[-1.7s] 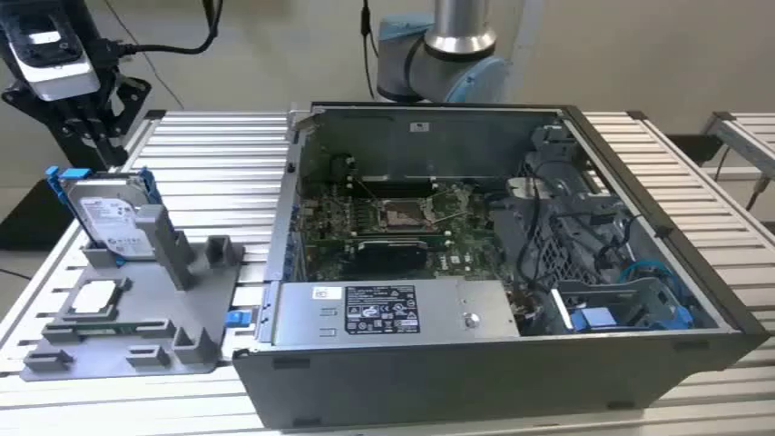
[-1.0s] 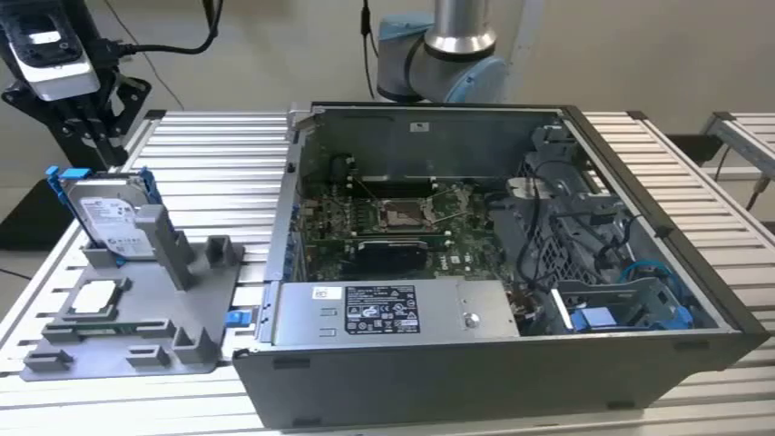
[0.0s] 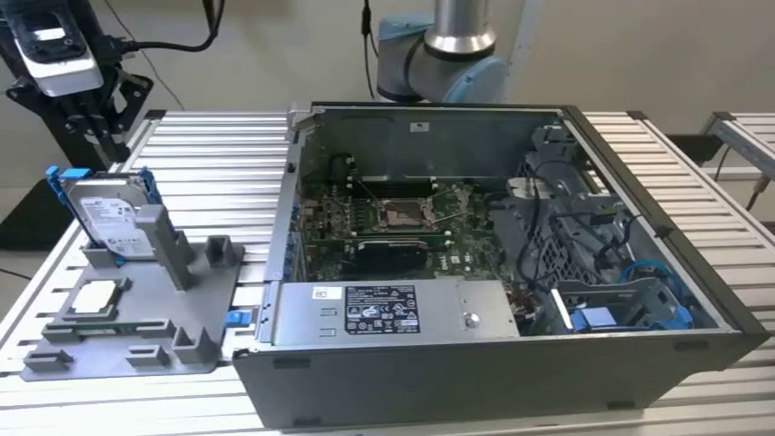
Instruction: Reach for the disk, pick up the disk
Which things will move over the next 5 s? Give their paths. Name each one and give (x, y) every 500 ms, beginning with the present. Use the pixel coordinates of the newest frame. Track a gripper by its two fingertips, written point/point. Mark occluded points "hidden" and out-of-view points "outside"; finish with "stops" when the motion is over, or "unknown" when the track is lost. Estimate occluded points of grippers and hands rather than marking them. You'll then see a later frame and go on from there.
gripper: (123, 160)/(123, 160) (123, 150)/(123, 150) (104, 150)/(104, 150) (84, 151)/(84, 151) (68, 151)/(68, 151) stops

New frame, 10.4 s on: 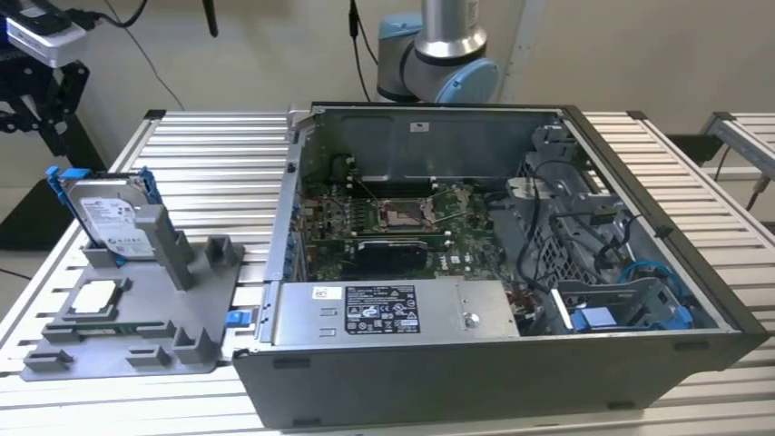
gripper: (62, 154)/(62, 154) (61, 154)/(61, 154) (61, 154)/(61, 154) (60, 155)/(60, 155) (60, 155)/(60, 155) (59, 155)/(59, 155) (59, 156)/(59, 156) (61, 157)/(61, 157) (65, 160)/(65, 160) (82, 131)/(33, 175) (86, 136)/(38, 180)

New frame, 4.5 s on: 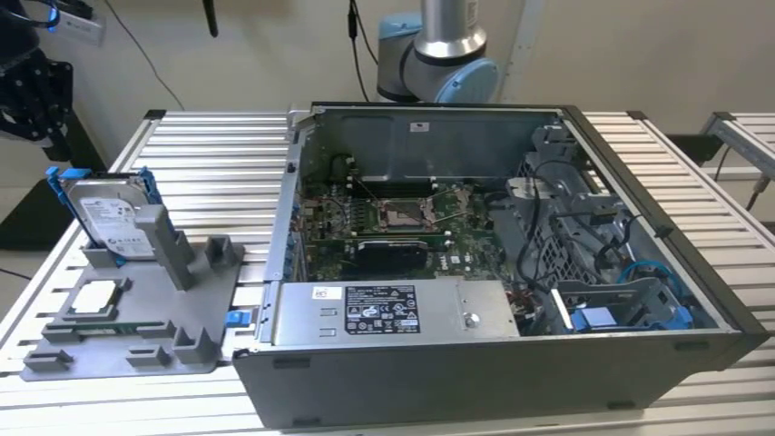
gripper: (82, 131)/(33, 175) (86, 136)/(38, 180) (89, 142)/(43, 186) (93, 148)/(48, 192) (96, 154)/(53, 199) (98, 160)/(59, 204) (101, 165)/(65, 209) (104, 170)/(70, 214) (108, 175)/(76, 219) (111, 179)/(81, 224) (114, 184)/(85, 229)

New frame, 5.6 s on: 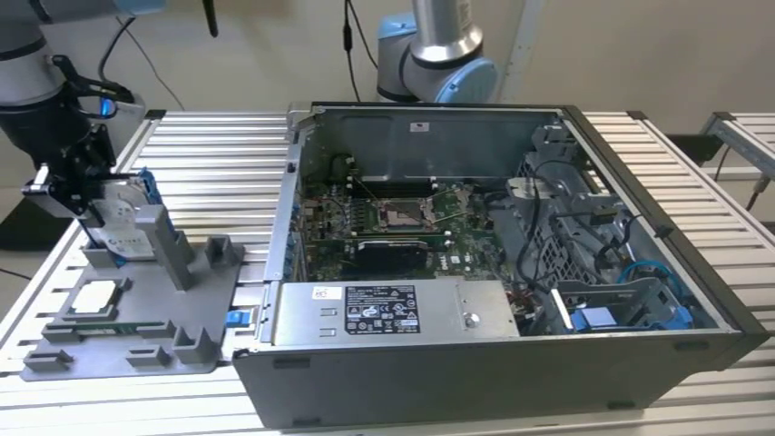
hard disk in blue caddy: (121, 216) (121, 216) (121, 216) (121, 216) (122, 214) (123, 212) (124, 211) (120, 205) (117, 199) (113, 189) (107, 177)
gripper: (117, 189)/(89, 234) (118, 190)/(90, 235) (118, 189)/(90, 234) (118, 189)/(90, 234) (109, 218)/(109, 218) (110, 216)/(110, 216) (109, 214)/(109, 214) (107, 210)/(107, 210) (102, 202)/(102, 202) (95, 191)/(95, 191) (88, 179)/(88, 179)

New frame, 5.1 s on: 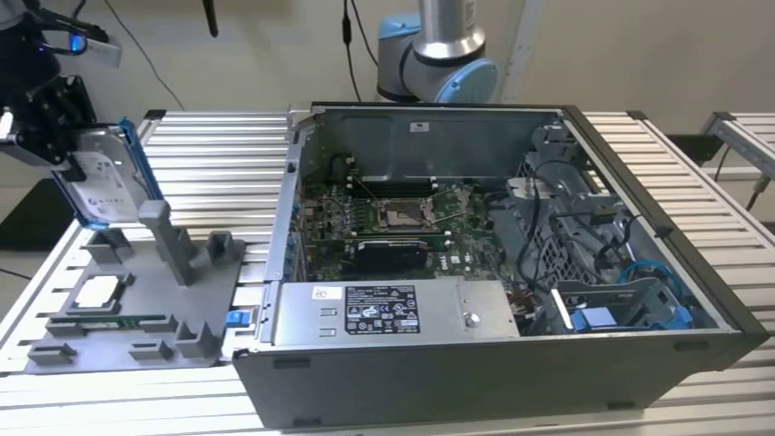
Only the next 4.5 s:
hard disk in blue caddy: (105, 174) (99, 159) (93, 145) (87, 134) (80, 121) (72, 107) (65, 95) (59, 83) (53, 71) (42, 53)
gripper: (86, 176)/(86, 176) (77, 161)/(77, 161) (68, 147)/(68, 147) (61, 136)/(61, 136) (53, 123)/(53, 123) (44, 109)/(44, 109) (35, 94)/(35, 94) (27, 81)/(27, 81) (22, 70)/(22, 70) (11, 52)/(11, 52)

